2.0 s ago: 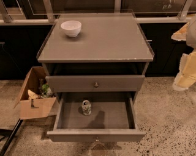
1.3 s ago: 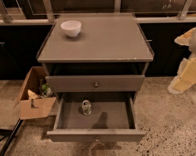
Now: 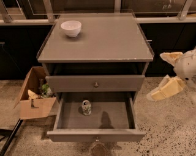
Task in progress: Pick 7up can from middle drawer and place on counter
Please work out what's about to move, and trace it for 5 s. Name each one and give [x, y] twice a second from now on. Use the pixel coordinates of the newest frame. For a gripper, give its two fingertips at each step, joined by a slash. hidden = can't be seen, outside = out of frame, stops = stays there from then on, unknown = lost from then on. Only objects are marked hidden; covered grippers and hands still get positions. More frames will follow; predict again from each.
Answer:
robot gripper: [160, 55]/[147, 97] [158, 59]/[143, 100] [155, 62]/[139, 102] [153, 66]/[135, 105] [152, 70]/[131, 106] [150, 73]/[128, 108] [148, 77]/[126, 111] [142, 80]/[123, 113] [141, 82]/[123, 115] [139, 84]/[122, 117] [134, 89]/[119, 121]

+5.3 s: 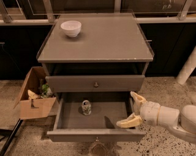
7up can: [87, 108] [84, 110] [74, 115] [74, 115] [74, 115] [81, 114] [88, 112] stops
robot gripper: [131, 92]/[117, 124] [128, 94]/[115, 125] [128, 94]/[115, 125] [119, 97]/[109, 128] [109, 101]/[102, 132] [102, 103]/[98, 135] [103, 102]/[98, 135] [104, 102]/[98, 135] [104, 101]/[95, 134] [104, 101]/[93, 132] [101, 102]/[90, 131]

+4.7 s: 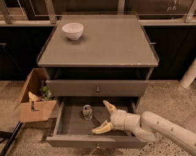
robot gripper: [104, 101]/[92, 131] [102, 102]/[90, 131] [103, 103]/[90, 130] [103, 104]/[88, 127] [101, 103]/[85, 125] [98, 102]/[82, 123] [95, 102]/[80, 123] [93, 102]/[78, 123] [88, 104]/[77, 118] [86, 106]/[79, 115] [86, 106]/[80, 114]

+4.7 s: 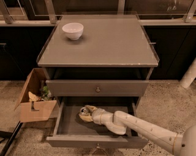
7up can: [85, 115] [86, 114] [87, 113] [89, 112] [91, 110] [90, 104] [87, 94] [84, 83] [82, 79] [81, 66] [81, 55]
robot gripper: [85, 106]/[79, 115] [86, 105]/[80, 114] [87, 105]/[81, 113] [89, 103]/[82, 112] [91, 101]/[84, 111] [89, 93]/[82, 105] [86, 83]/[79, 96] [81, 71]/[74, 86] [79, 67]/[72, 81] [78, 51]/[71, 68] [78, 39]/[70, 57]

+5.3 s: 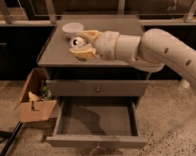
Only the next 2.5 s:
7up can: [80, 48] [80, 44] [80, 42] [83, 41] [85, 44] [85, 44]
robot gripper: [78, 33]/[70, 50] [76, 30]/[70, 45] [77, 28]/[70, 41] [81, 28]/[74, 39] [82, 30]/[76, 39] [83, 30]/[76, 39]

